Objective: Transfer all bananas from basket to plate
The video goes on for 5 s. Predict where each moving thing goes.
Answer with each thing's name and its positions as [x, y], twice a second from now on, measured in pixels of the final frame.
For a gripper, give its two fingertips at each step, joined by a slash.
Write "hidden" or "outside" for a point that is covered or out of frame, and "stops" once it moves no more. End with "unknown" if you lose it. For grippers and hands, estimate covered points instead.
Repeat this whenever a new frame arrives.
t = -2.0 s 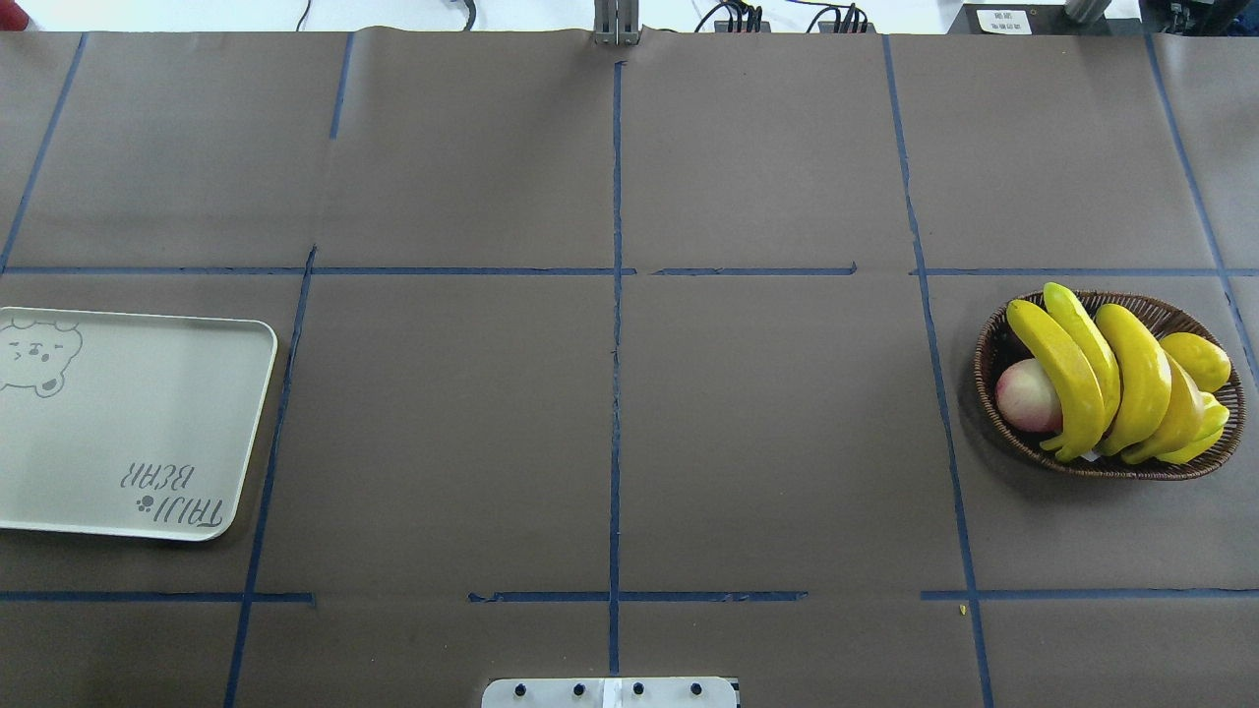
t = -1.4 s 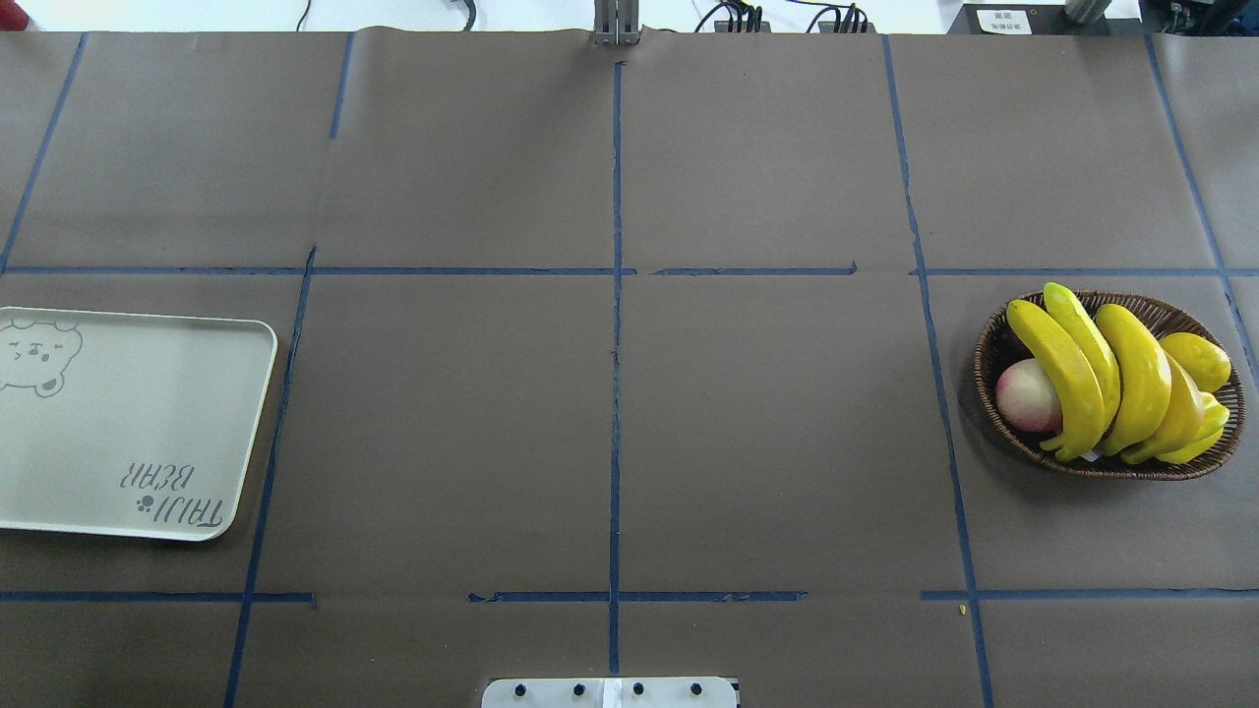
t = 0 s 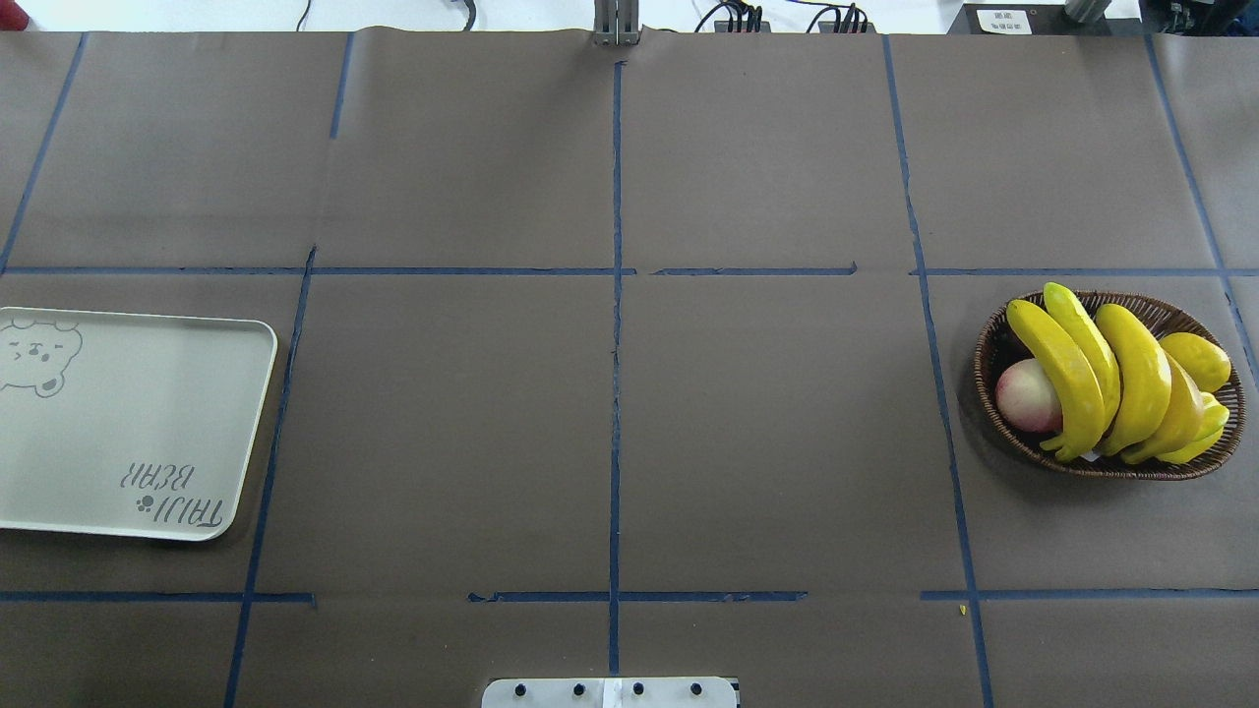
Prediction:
yellow banana: [1062, 374] [1062, 374] [1062, 374] [1062, 374] [1062, 374] [1062, 374] [1062, 374] [1062, 374] [1062, 373] [1058, 369] [1034, 333]
robot's right gripper: outside outside outside [1184, 243]/[1257, 221] [1083, 297]/[1159, 278] [1043, 351]/[1120, 335] [1024, 392]/[1098, 375] [1032, 400]/[1103, 384] [1036, 401]/[1101, 387] [1051, 398]/[1079, 392] [1040, 363]/[1069, 359]

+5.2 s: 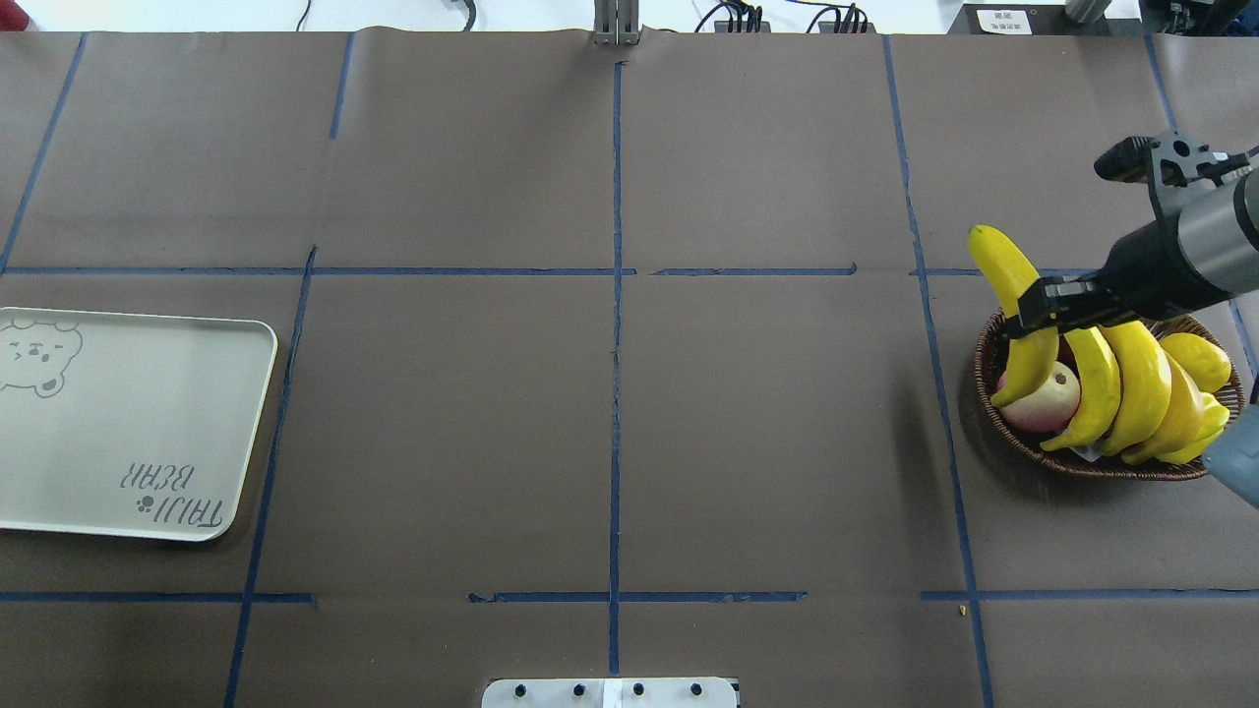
yellow banana: [1021, 313] [845, 263] [711, 300] [599, 341] [564, 351] [555, 354] [555, 354] [546, 348] [531, 338] [370, 348] [125, 371]
robot's left gripper: outside outside [78, 206]/[136, 174] [323, 207]/[377, 161] [461, 247]/[519, 192] [531, 309]/[591, 256] [542, 325]/[600, 276] [563, 318]/[586, 298] [553, 315]/[574, 297] [408, 264]/[427, 248] [125, 318]/[145, 310]
robot's right gripper: [1009, 332]/[1037, 332] [827, 271]/[853, 282] [667, 325]/[694, 336] [575, 368]/[604, 375] [541, 380]/[571, 386] [535, 382]/[565, 388] [535, 382]/[565, 388] [533, 381]/[565, 388] [514, 372]/[594, 391] [561, 339]/[644, 363] [669, 297]/[749, 318]

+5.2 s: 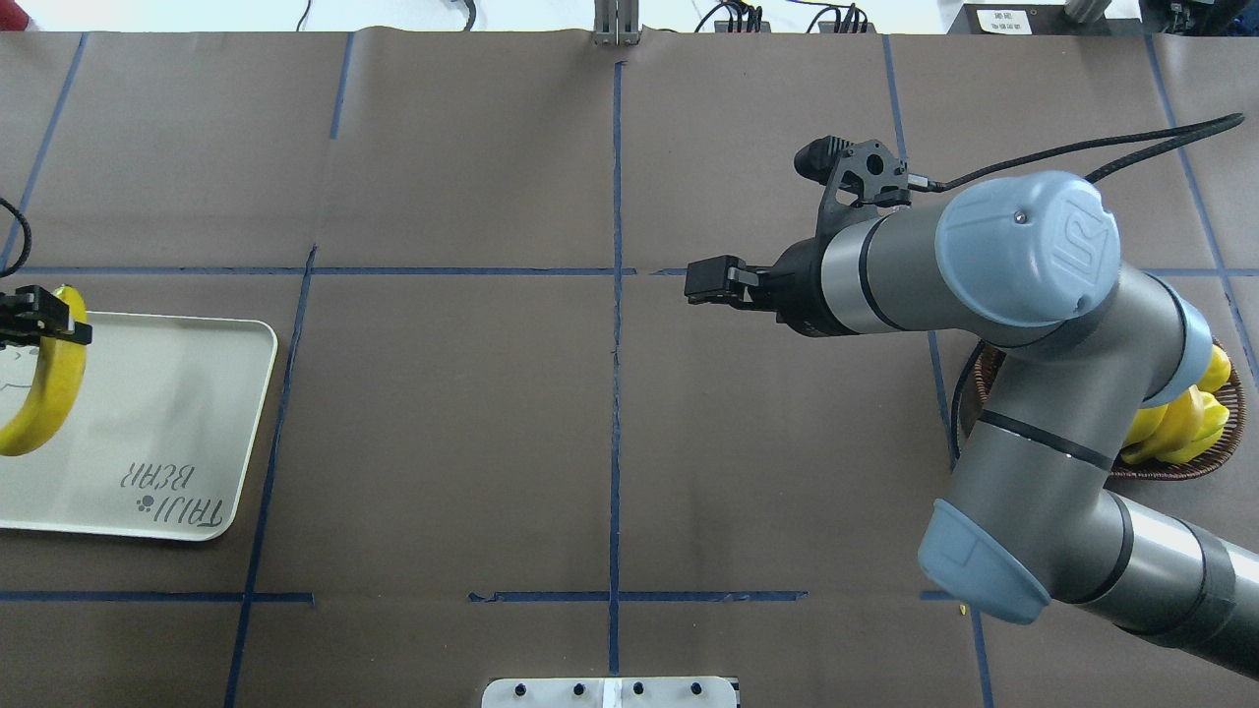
yellow banana: [47, 378] [41, 387] [35, 396] stops
robot's left gripper: [67, 342]/[88, 336] [6, 366]/[30, 360] outside/[44, 352] [44, 337]/[107, 314] [92, 305]/[151, 276] [105, 296]/[163, 265] stops
robot's right gripper: [695, 294]/[775, 311] [720, 290]/[799, 305] [732, 290]/[811, 304] [878, 313]/[955, 317] [1068, 351]/[1139, 357] [1136, 354]/[1206, 370] [1124, 371]/[1192, 384] [1120, 376]/[1173, 385] [1122, 378]/[1170, 386] [1124, 381]/[1171, 389] [1123, 384]/[1157, 389]

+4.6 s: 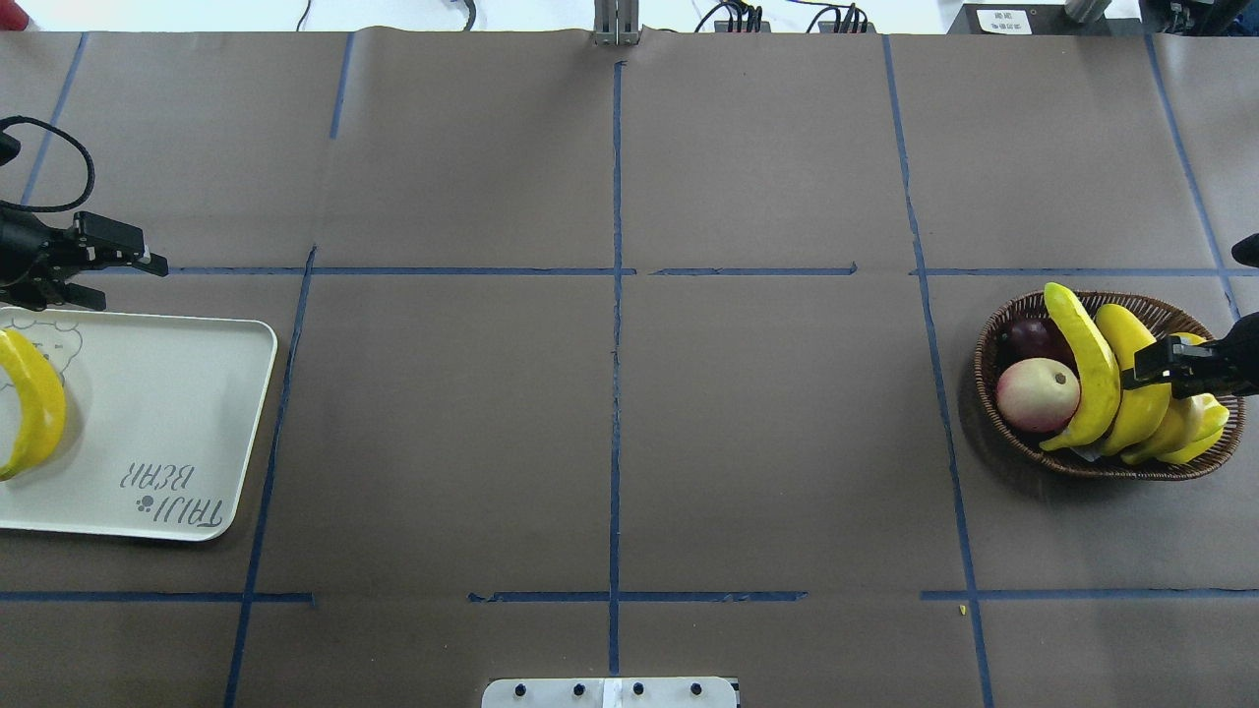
plump yellow banana: [1135, 376] [1135, 374] [1170, 321] [1139, 259] [919, 258] [725, 340] [603, 393] [596, 391] [594, 393] stops
robot's left gripper: [106, 301]/[165, 271] [106, 301]/[164, 271] [106, 301]/[165, 271] [107, 301]/[165, 270] [124, 290]/[181, 257] [228, 291]/[280, 250] [387, 292]/[436, 236] [520, 363]/[572, 305] [589, 393]/[641, 338] [610, 382]/[634, 359] [606, 377]/[628, 356]
robot's right gripper: [1123, 381]/[1170, 389] [1125, 384]/[1154, 389] [1163, 331]/[1192, 338] [1145, 262]/[1171, 271] [886, 265]/[913, 274] [651, 370]/[681, 376] [584, 426]/[615, 430] [576, 425]/[608, 428] [575, 426]/[606, 430] [571, 423]/[603, 427] [560, 420]/[628, 430]

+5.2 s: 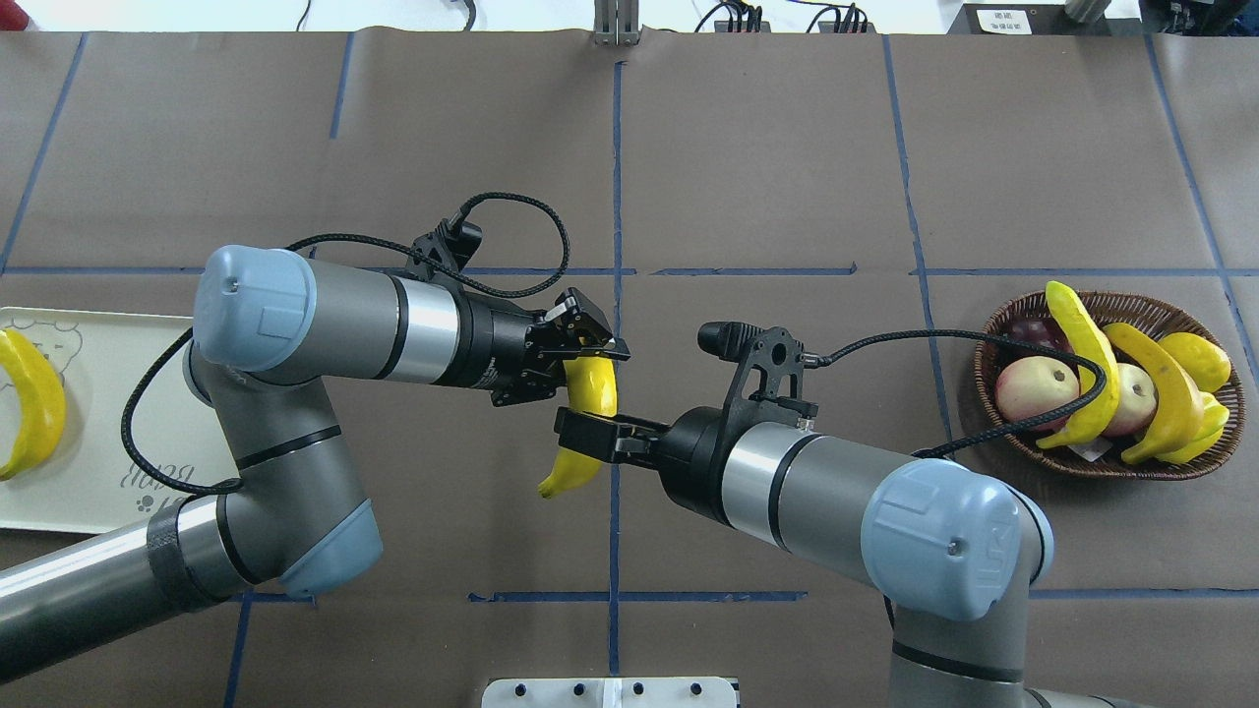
plump yellow banana: [586, 397] [443, 380] [201, 395] [90, 425] [134, 435] stops
robot's left gripper: [601, 373]/[623, 352] [476, 344]/[495, 327] [235, 376]/[257, 366] [116, 409]/[142, 403] [64, 401]/[131, 393] [78, 350]/[148, 337] [94, 331]/[163, 316] [101, 324]/[170, 310] stops
robot's right gripper: [561, 420]/[638, 430] [655, 403]/[728, 415] [829, 348]/[897, 359] [918, 349]/[985, 352] [963, 359]/[1030, 356] [1092, 384]/[1159, 368] [1190, 408]/outside [1189, 389]/[1255, 413] [1156, 386]/[1220, 412] [1153, 399]/[1201, 416] [1161, 392]/[1189, 401]

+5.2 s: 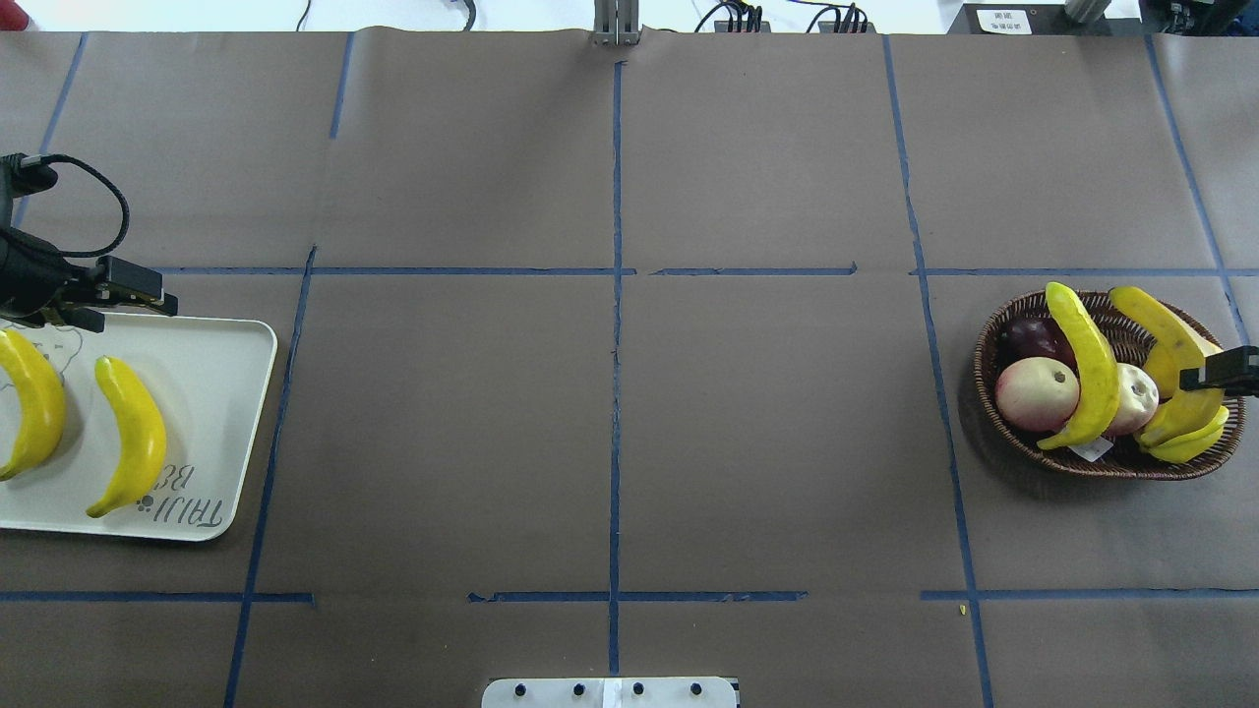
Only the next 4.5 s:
darker yellow banana: [1180, 364] [1105, 279] [924, 236] [704, 270] [648, 289] [635, 297] [634, 300] [633, 299] [588, 291] [417, 281]
robot's left gripper: [105, 324]/[173, 309] [116, 318]/[185, 304] [205, 278]/[270, 252] [348, 260]/[406, 215] [475, 265]/[527, 206] [573, 258]/[623, 192] [598, 267]/[646, 206] [624, 264]/[642, 244] [611, 258]/[629, 237] [409, 261]/[428, 245]
robot's right gripper: [1182, 378]/[1209, 385] [1188, 287]/[1214, 290] [909, 245]/[935, 247] [685, 293]/[715, 295] [636, 315]/[669, 317] [627, 323]/[660, 325] [625, 326]/[658, 327] [624, 327]/[657, 329] [610, 321]/[686, 324] [671, 311]/[750, 317]

